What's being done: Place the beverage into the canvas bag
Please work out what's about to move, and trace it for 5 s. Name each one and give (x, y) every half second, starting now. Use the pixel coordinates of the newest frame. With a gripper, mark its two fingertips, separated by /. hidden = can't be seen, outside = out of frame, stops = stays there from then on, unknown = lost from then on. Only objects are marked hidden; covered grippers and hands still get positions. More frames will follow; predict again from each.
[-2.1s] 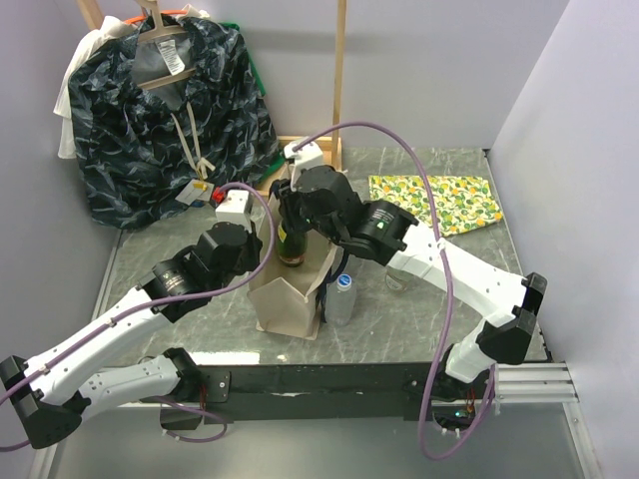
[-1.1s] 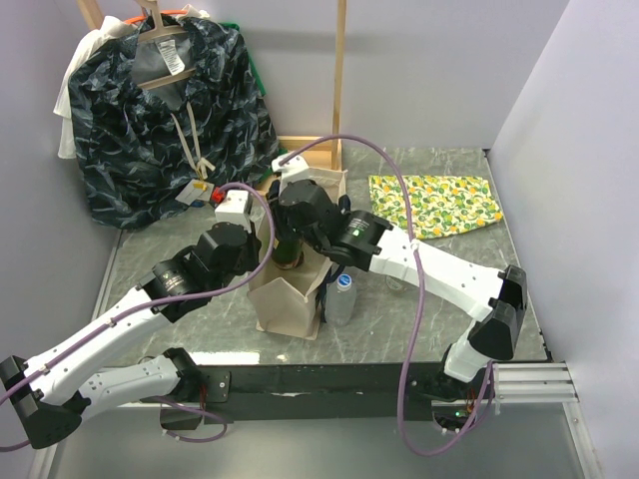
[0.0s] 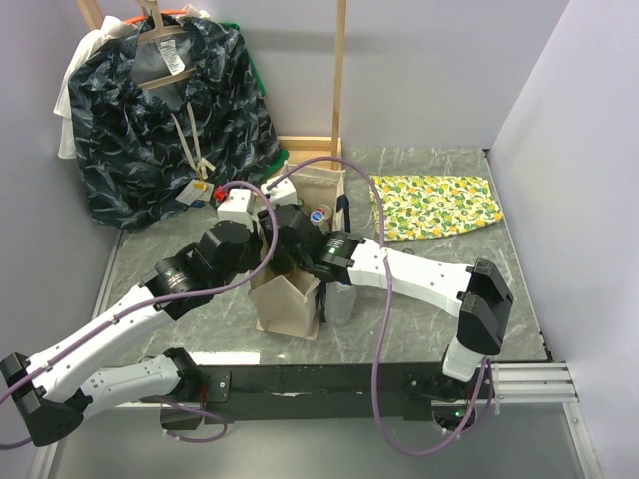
robot's left gripper: (260, 242)/(260, 242) (261, 242)/(261, 242) (260, 241)/(261, 242) (259, 242)/(261, 242) (258, 241)/(261, 242) (256, 241)/(261, 242) (252, 241)/(263, 241) (250, 240)/(264, 241) (245, 239)/(266, 240) (235, 236)/(265, 237) (226, 231)/(265, 232)
robot's right gripper: (268, 231)/(278, 227) (272, 238)/(281, 234) (273, 241)/(283, 237) (275, 246)/(285, 241) (274, 245)/(285, 241) (267, 238)/(287, 231) (266, 222)/(288, 216) (282, 214)/(306, 208) (317, 219)/(346, 213) (332, 231)/(362, 224) (329, 249)/(359, 238)

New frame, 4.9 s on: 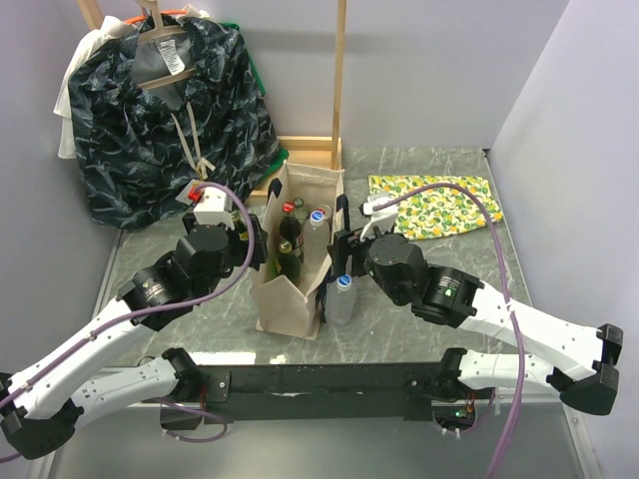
plastic bottle with blue cap: (340, 300) (340, 300) (340, 300) (340, 300) (340, 300) (345, 301) (353, 298) (358, 285) (359, 267) (362, 259) (367, 239)
robot's right gripper: (329, 246)/(358, 236) (332, 265)/(359, 249) (332, 274)/(356, 259) (334, 280)/(352, 269) (333, 282)/(347, 274) (336, 281)/(346, 275) (348, 279)/(359, 274) (358, 266)/(369, 260) (360, 244)/(372, 239) (363, 236)/(375, 230) (372, 215)/(385, 209)

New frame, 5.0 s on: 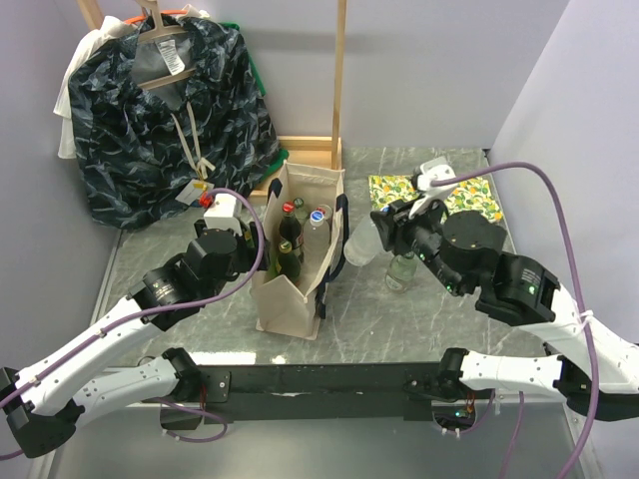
plastic bottle with blue cap: (367, 237) (360, 226) (343, 212) (315, 222) (323, 242) (325, 247) (318, 254) (314, 255) (312, 255) (312, 260) (311, 264)
robot's left gripper: (235, 240)/(268, 242) (238, 241)/(265, 242) (249, 241)/(253, 242) (251, 241)/(251, 241) (251, 241)/(251, 241) (243, 243)/(243, 243) (247, 242)/(247, 242) stops
robot's right gripper: (373, 210)/(386, 205) (362, 193)/(376, 187) (341, 176)/(355, 168) (301, 191)/(313, 183) (318, 212)/(330, 204) (325, 214)/(337, 208) (305, 223)/(317, 216) (302, 221)/(313, 216) (299, 223)/(310, 217) (299, 231)/(310, 226) (298, 238)/(309, 233)

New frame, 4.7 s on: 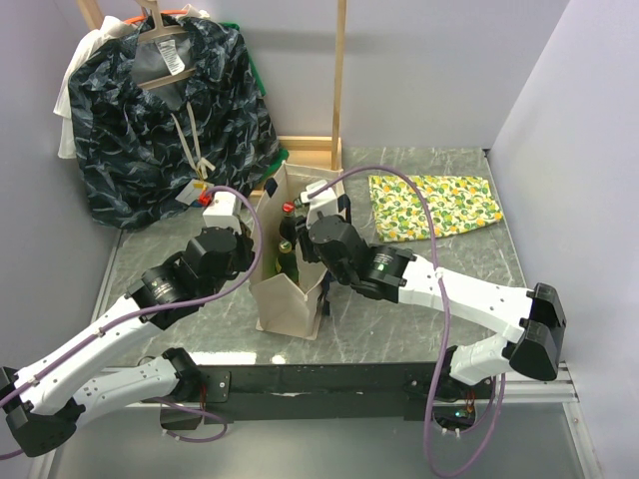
plastic bottle with blue cap: (312, 262) (310, 266) (309, 267) (308, 269) (307, 272) stops
robot's right gripper: (299, 234)/(310, 229) (297, 240)/(308, 235) (296, 242)/(307, 238) (298, 244)/(309, 240) (298, 248)/(309, 244) (299, 248)/(310, 244) (299, 247)/(310, 244) (299, 248)/(311, 244) (296, 251)/(316, 246) (298, 249)/(319, 243) (302, 234)/(325, 227)

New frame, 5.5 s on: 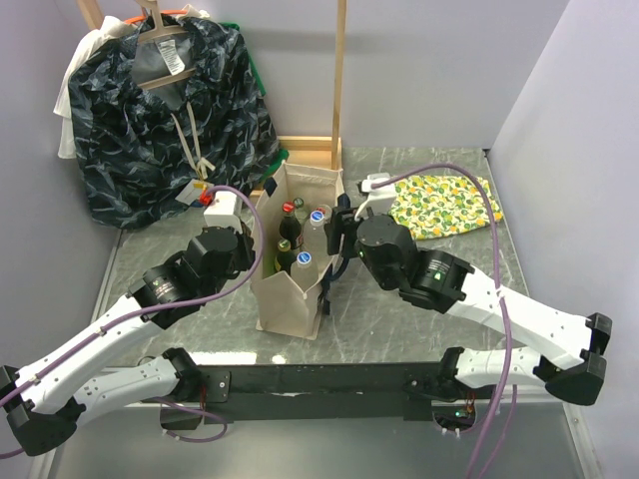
robot's right gripper: (326, 225)/(352, 220) (349, 240)/(376, 238) (380, 240)/(406, 243) (396, 246)/(422, 252) (402, 252)/(428, 258) (398, 252)/(422, 258) (400, 253)/(416, 257) (403, 254)/(413, 256) (403, 257)/(414, 260) (406, 255)/(417, 257) (406, 247)/(417, 248)

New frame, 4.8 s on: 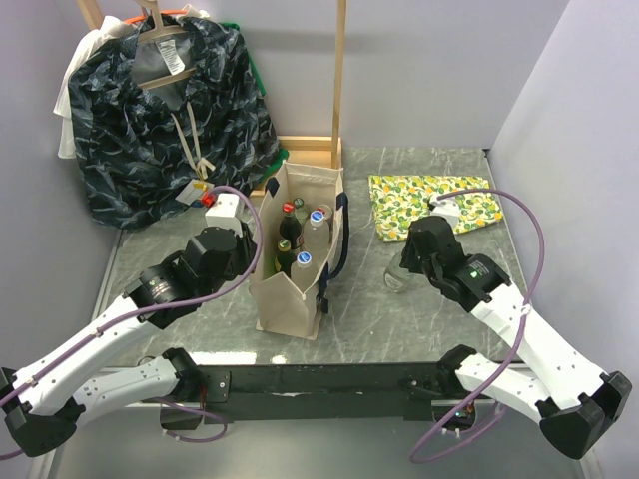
clear glass bottle: (402, 269) (402, 256) (404, 237) (392, 221) (365, 213) (341, 211) (310, 223) (287, 255) (276, 273) (274, 281) (273, 285)
robot's right gripper: (405, 252)/(416, 253) (408, 239)/(419, 240) (411, 220)/(423, 221) (401, 199)/(413, 199) (366, 192)/(378, 189) (340, 186)/(352, 181) (302, 206)/(314, 199) (276, 237)/(287, 228) (263, 262)/(273, 253) (257, 266)/(267, 258) (256, 274)/(265, 266)

